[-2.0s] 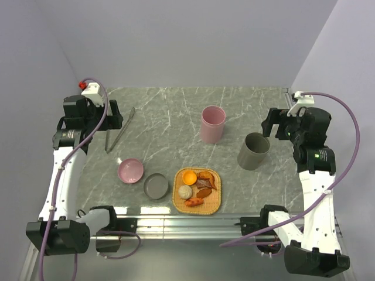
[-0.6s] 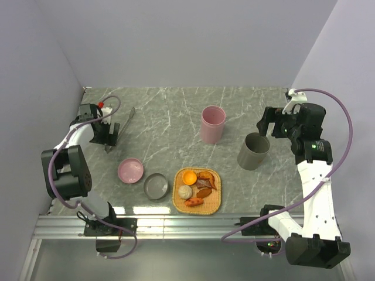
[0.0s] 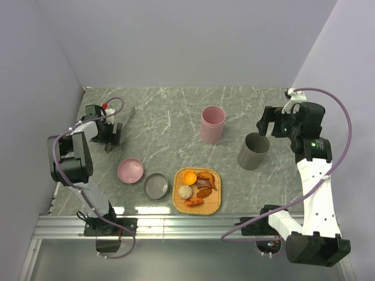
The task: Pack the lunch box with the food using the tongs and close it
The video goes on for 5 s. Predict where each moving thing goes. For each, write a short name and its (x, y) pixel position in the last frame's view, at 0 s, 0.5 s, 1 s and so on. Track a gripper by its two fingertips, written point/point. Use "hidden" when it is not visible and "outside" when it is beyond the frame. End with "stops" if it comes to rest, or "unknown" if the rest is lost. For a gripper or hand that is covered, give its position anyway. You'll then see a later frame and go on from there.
metal tongs: (119, 131) (119, 131) (118, 131) (116, 132) (115, 124) (126, 114) (139, 129) (149, 155) (156, 169) stops
robot's left gripper: (102, 142)/(119, 144) (106, 136)/(121, 138) (107, 133)/(122, 136) (109, 135)/(119, 136) (108, 126)/(117, 127) (119, 117)/(126, 118) (137, 130)/(142, 136) (143, 162)/(145, 172) (152, 167)/(153, 174) (153, 167)/(155, 174) (155, 168)/(157, 173)
robot's right gripper: (258, 124)/(279, 123) (258, 124)/(279, 123) (258, 124)/(279, 123) (257, 124)/(278, 123) (255, 124)/(276, 123) (239, 124)/(258, 117) (232, 120)/(252, 110) (243, 125)/(263, 116) stops

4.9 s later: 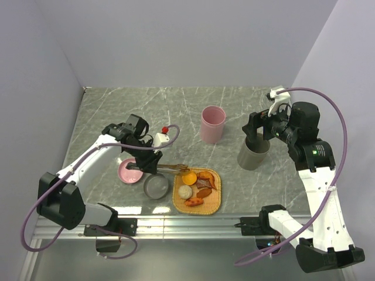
metal tongs: (159, 168) (159, 168) (164, 153) (177, 124) (186, 107) (184, 106) (175, 112) (159, 142) (154, 171) (158, 183) (162, 183)
round orange egg tart: (189, 177) (188, 178) (197, 163) (211, 129) (217, 108) (216, 107) hidden hidden hidden hidden hidden
robot's left gripper: (155, 168)/(156, 173) (156, 169)/(157, 172) (159, 161)/(160, 164) (177, 121)/(179, 123) (183, 111)/(185, 113) (181, 107)/(186, 110) (171, 105)/(175, 108) (154, 145)/(157, 152) (147, 173)/(147, 184) (154, 176)/(152, 189) (157, 176)/(155, 188)

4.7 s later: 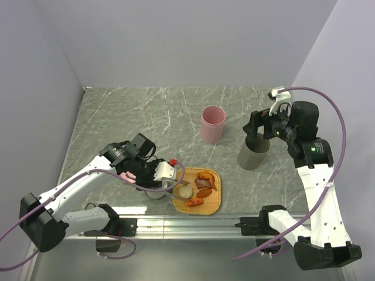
metal tongs: (162, 184) (162, 183) (170, 158) (183, 121) (187, 114) (188, 113) (182, 124) (171, 167) (166, 188) (167, 191) (168, 191)
white steamed bun: (185, 192) (186, 190) (197, 160) (212, 117) (213, 110) hidden hidden hidden hidden hidden hidden
robot's left gripper: (156, 177)/(154, 190) (155, 179)/(154, 186) (163, 165)/(163, 171) (178, 120)/(181, 124) (182, 116)/(185, 119) (183, 111)/(188, 117) (177, 120)/(182, 128) (164, 166)/(165, 177) (161, 185)/(160, 196) (163, 187)/(163, 198) (164, 189)/(164, 197)

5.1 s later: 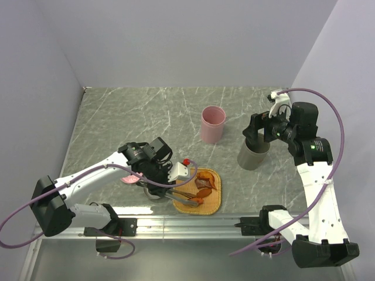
metal tongs: (168, 191) (170, 186) (177, 170) (207, 140) (231, 129) (233, 131) (226, 135) (193, 147) (171, 178) (168, 185) (172, 185)
orange chicken drumette: (194, 202) (197, 196) (206, 177) (240, 140) (261, 128) hidden hidden hidden hidden hidden hidden
robot's left gripper: (164, 190)/(164, 196) (165, 185)/(165, 192) (172, 168)/(173, 175) (203, 139)/(204, 145) (225, 129)/(227, 134) (228, 132)/(230, 138) (224, 132)/(227, 140) (186, 145)/(187, 154) (165, 177)/(165, 186) (163, 182)/(163, 191) (167, 183)/(167, 192)
robot's right gripper: (244, 131)/(263, 124) (244, 131)/(263, 124) (248, 125)/(267, 120) (256, 113)/(276, 109) (271, 103)/(293, 104) (271, 103)/(293, 104) (270, 103)/(292, 104) (267, 109)/(288, 110) stops

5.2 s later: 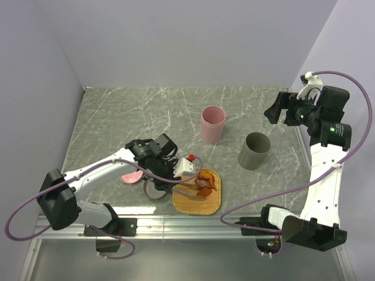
metal tongs: (175, 185) (177, 186) (178, 186) (187, 171) (208, 145) (223, 135) (232, 132) (223, 138) (195, 151) (164, 164) (162, 169)
reddish-brown oval meat piece: (204, 193) (205, 195) (205, 195) (217, 179) (240, 150) (253, 137) (258, 141) hidden hidden hidden hidden
robot's left gripper: (170, 182)/(170, 191) (173, 183)/(173, 192) (174, 184)/(174, 190) (175, 180)/(175, 186) (207, 141)/(208, 146) (224, 129)/(226, 134) (226, 132)/(228, 138) (222, 134)/(225, 143) (185, 146)/(188, 156) (159, 162)/(161, 172) (156, 161)/(158, 171)
robot's right gripper: (266, 112)/(286, 112) (265, 113)/(286, 113) (265, 114)/(286, 113) (265, 114)/(286, 113) (265, 112)/(286, 113) (275, 106)/(295, 109) (278, 107)/(297, 110) (278, 104)/(297, 108) (274, 108)/(293, 111) stops

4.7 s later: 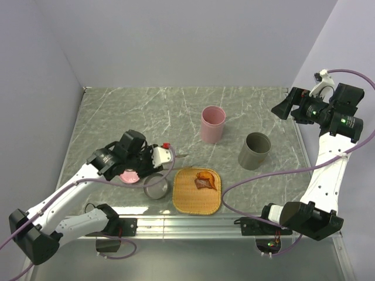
metal tongs: (158, 164) (165, 172) (170, 182) (172, 186) (174, 188) (174, 188) (172, 185) (174, 185) (178, 187) (201, 168) (225, 147)
flat brown meat slice: (203, 184) (203, 184) (203, 184) (203, 184) (203, 184) (203, 183) (203, 183) (205, 185) (208, 188) (229, 165) (253, 139)
robot's left gripper: (154, 161)/(156, 171) (159, 162)/(159, 173) (166, 178)/(164, 188) (168, 180)/(166, 189) (169, 181)/(167, 190) (167, 183)/(165, 191) (166, 180)/(165, 186) (168, 181)/(167, 185) (168, 183)/(168, 188) (184, 169)/(184, 173) (210, 148)/(211, 152)
robot's right gripper: (273, 109)/(291, 112) (273, 109)/(291, 112) (273, 110)/(291, 113) (273, 110)/(291, 113) (273, 110)/(291, 113) (273, 110)/(291, 113) (273, 110)/(291, 113) (273, 110)/(291, 113) (273, 111)/(291, 113) (274, 107)/(292, 110) (276, 102)/(294, 105)

